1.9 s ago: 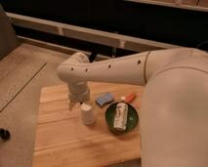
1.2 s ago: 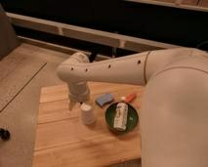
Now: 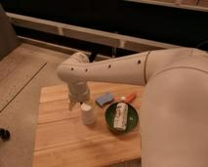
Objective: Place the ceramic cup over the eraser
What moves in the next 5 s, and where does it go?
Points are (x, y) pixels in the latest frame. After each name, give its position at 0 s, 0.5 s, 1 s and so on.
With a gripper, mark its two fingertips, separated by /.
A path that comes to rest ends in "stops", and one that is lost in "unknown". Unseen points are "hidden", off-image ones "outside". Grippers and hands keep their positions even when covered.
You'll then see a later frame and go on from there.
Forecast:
white ceramic cup: (87, 114) (87, 114) (87, 114) (87, 114) (87, 114) (87, 114) (87, 114) (87, 113) (82, 114) (72, 104) (65, 87)
robot's right gripper: (73, 110)/(93, 108) (73, 104)/(93, 100) (77, 104)/(95, 100) (82, 105)/(101, 103) (79, 108)/(97, 105) (80, 110)/(98, 107) (77, 109)/(95, 107) (82, 111)/(93, 110) (81, 110)/(82, 109) (72, 102)/(74, 102) (63, 81)/(65, 80)

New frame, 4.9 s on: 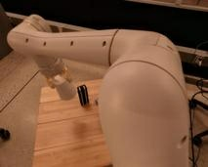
white ceramic cup: (64, 88) (68, 80) (72, 74) (76, 77) (79, 79) (83, 83) (81, 85) (80, 86) (81, 89) (83, 95) (84, 97)
robot's right gripper: (64, 84)/(65, 84) (71, 70)/(73, 69) (71, 70)/(72, 69) (78, 69)/(80, 69) (81, 75)/(83, 75) (82, 78)/(84, 78) (81, 81)/(83, 81) (80, 82)/(81, 82) (80, 83)/(82, 83) (83, 90)/(85, 90) (85, 93)/(86, 93)

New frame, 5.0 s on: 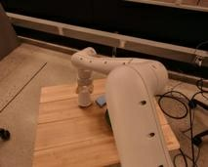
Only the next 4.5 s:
robot's right gripper: (85, 93)/(86, 93) (83, 94)/(84, 94) (79, 96)/(82, 95) (73, 98)/(88, 94) (72, 97)/(88, 94) (75, 96)/(87, 93) (75, 96)/(87, 93) (80, 94)/(82, 94) (75, 96)/(87, 93) (71, 96)/(90, 91)

